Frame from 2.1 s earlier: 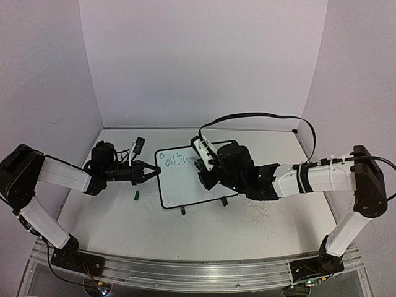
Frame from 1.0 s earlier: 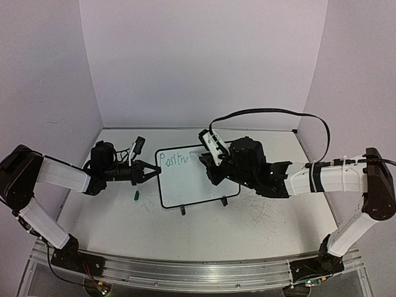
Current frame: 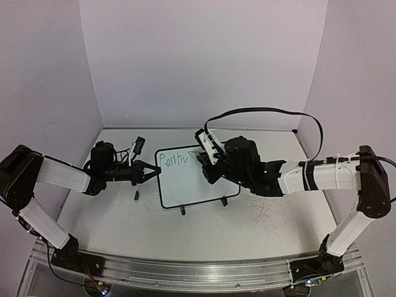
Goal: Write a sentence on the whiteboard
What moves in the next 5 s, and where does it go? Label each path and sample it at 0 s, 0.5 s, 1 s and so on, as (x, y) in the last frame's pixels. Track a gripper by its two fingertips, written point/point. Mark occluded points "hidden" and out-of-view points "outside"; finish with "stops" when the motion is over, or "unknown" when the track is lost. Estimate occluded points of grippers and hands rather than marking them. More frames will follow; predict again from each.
white marker pen: (198, 155) (198, 155) (199, 156) (199, 158) (199, 159) (199, 161) (199, 163) (201, 160) (202, 154) (201, 155) (201, 158)
robot's right gripper: (199, 157)/(200, 156) (200, 157)/(201, 156) (199, 158)/(200, 157) (199, 160)/(201, 159) (200, 161)/(201, 160) (200, 163)/(201, 162) (200, 165)/(201, 164) (202, 162)/(204, 161) (203, 155)/(204, 154) (202, 157)/(203, 156) (203, 160)/(204, 160)

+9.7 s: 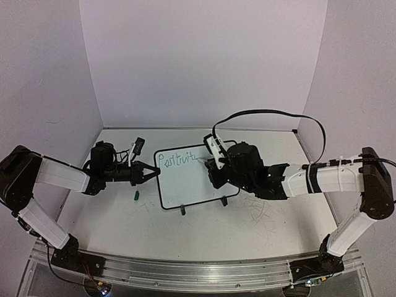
white marker pen: (206, 161) (206, 157) (206, 157) (206, 159) (206, 163) (207, 163) (215, 155) (217, 155) (215, 158) (217, 156) (214, 154)
robot's right gripper: (207, 163)/(209, 162) (208, 158)/(209, 157) (207, 158)/(209, 157) (207, 161)/(209, 161) (207, 167)/(209, 166) (206, 169)/(207, 169) (220, 151)/(221, 151) (217, 157)/(219, 156) (215, 161)/(217, 160) (218, 159)/(220, 158) (214, 156)/(216, 155)

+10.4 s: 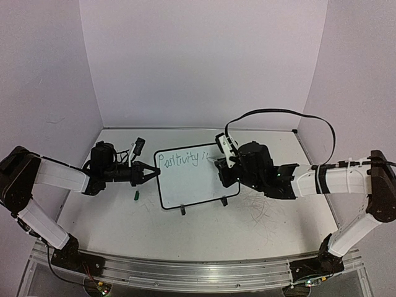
white marker pen: (216, 161) (216, 161) (216, 157) (217, 157) (218, 159) (219, 157) (204, 170) (186, 182) (193, 172) (221, 153) (228, 151)
robot's right gripper: (217, 163)/(218, 162) (217, 163)/(218, 162) (217, 158)/(218, 158) (218, 157)/(219, 156) (219, 162)/(221, 162) (219, 162)/(220, 161) (207, 172)/(208, 170) (187, 183)/(188, 182) (185, 180)/(186, 179) (228, 152)/(229, 151) (228, 155)/(230, 155)

